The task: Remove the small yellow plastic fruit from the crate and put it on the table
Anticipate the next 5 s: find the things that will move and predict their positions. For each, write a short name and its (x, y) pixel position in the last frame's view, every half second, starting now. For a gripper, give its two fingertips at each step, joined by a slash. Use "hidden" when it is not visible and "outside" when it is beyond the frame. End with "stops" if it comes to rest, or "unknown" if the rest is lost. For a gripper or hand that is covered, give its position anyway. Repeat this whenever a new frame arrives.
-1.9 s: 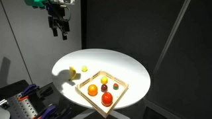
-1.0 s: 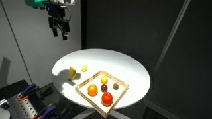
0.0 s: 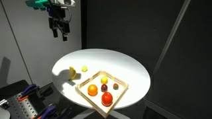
gripper: (65, 41)/(56, 38) (65, 41)/(57, 38) (65, 41)/(57, 38) (65, 41)/(57, 38) (65, 41)/(57, 38) (65, 41)/(57, 38) (65, 41)/(57, 38) (65, 41)/(57, 38) (65, 42)/(57, 38) (67, 43)/(59, 39) (74, 43)/(67, 39)

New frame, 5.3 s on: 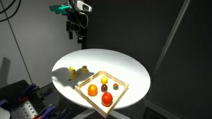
gripper: (79, 43)/(72, 40) (87, 48)/(79, 44) (95, 54)/(85, 50) (98, 58)/(88, 53) (98, 57)/(88, 53) (98, 58)/(88, 53) (100, 58)/(90, 54) (103, 61)/(94, 57) (105, 66)/(97, 62) (108, 70)/(99, 66) (110, 73)/(102, 68)

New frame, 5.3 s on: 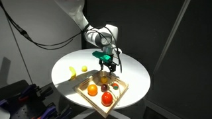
gripper: (110, 75)/(102, 70) (110, 78)/(102, 73) (110, 78)/(102, 74) (110, 79)/(102, 74) (110, 78)/(101, 74) (109, 77)/(101, 73) (109, 79)/(101, 75) (110, 80)/(102, 76) (110, 81)/(103, 77) (109, 81)/(104, 78) (110, 78)/(104, 75)

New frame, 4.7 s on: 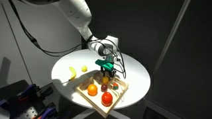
small yellow-orange plastic fruit: (105, 80) (106, 75) (105, 67) (100, 61) (96, 63) (94, 64) (94, 65) (94, 65) (94, 65) (93, 65) (92, 64)
gripper: (109, 80)/(104, 77) (110, 76)/(104, 73) (109, 67)/(103, 64) (103, 62)/(98, 60) (99, 63)/(93, 61) (98, 63)/(92, 62) (97, 64)/(92, 63) (97, 65)/(92, 63) (97, 65)/(92, 63) (97, 65)/(92, 64) (96, 64)/(91, 62)

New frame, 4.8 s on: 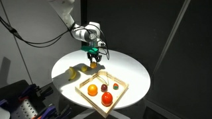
small yellow-orange plastic fruit: (93, 65) (90, 63) (85, 61) (81, 63) (79, 65) (81, 66) (85, 66) stops
pale yellow plastic lemon: (84, 69) (84, 69) (84, 69) (84, 69) (84, 69) (87, 68) (91, 65) (93, 62) (92, 59) (90, 56) (88, 54)
gripper: (97, 65)/(92, 63) (93, 62)/(88, 61) (89, 61)/(83, 59) (84, 63)/(79, 61) (82, 65)/(77, 64) (83, 65)/(76, 63) (84, 65)/(75, 63) (82, 64)/(74, 62) (82, 60)/(73, 58) (82, 57)/(73, 54) (82, 56)/(74, 53)

